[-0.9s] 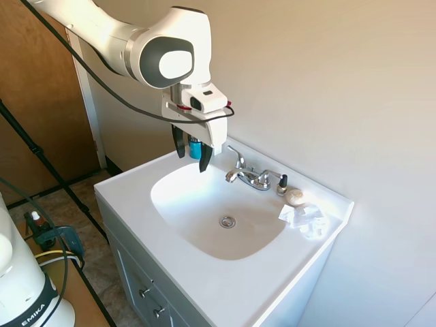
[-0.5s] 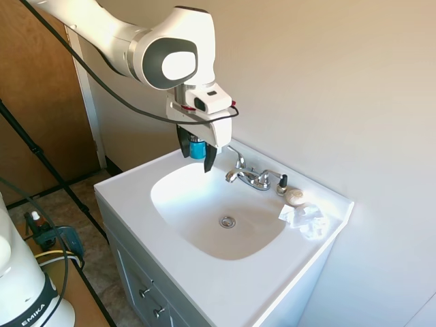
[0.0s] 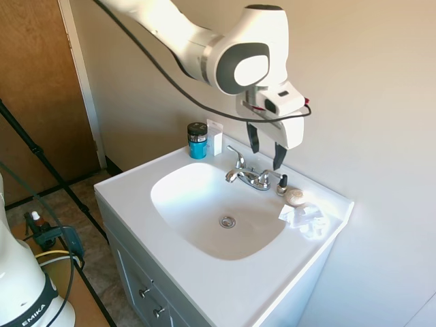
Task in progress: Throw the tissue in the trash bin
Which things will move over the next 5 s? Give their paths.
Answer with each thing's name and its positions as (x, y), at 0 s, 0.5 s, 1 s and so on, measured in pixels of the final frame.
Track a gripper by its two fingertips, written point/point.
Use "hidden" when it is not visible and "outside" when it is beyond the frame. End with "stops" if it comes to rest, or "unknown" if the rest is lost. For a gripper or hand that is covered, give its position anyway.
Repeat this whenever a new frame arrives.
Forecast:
crumpled white tissue: (305, 220) (305, 220) (305, 220) (305, 220) (305, 220) (307, 216) (313, 209) (275, 154) (203, 99) (163, 98) (144, 119)
gripper: (272, 165)/(253, 150) (308, 187)/(291, 169) (315, 207)/(299, 188) (316, 219)/(301, 200) (315, 225)/(301, 206) (313, 222)/(305, 211) (316, 209)/(313, 205) (286, 156)/(286, 156) (210, 99)/(210, 99) (164, 94)/(164, 94) (144, 120)/(144, 120)

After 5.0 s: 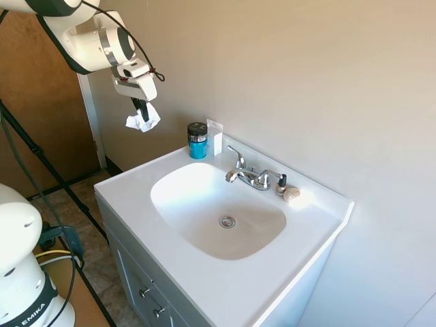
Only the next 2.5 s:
crumpled white tissue: (144, 119) (137, 148) (136, 151) (136, 152) hidden hidden
gripper: (144, 120)/(144, 120) (141, 147)/(141, 147) (138, 151)/(138, 151) (141, 151)/(137, 149) (139, 146)/(130, 143) (149, 114)/(136, 110)

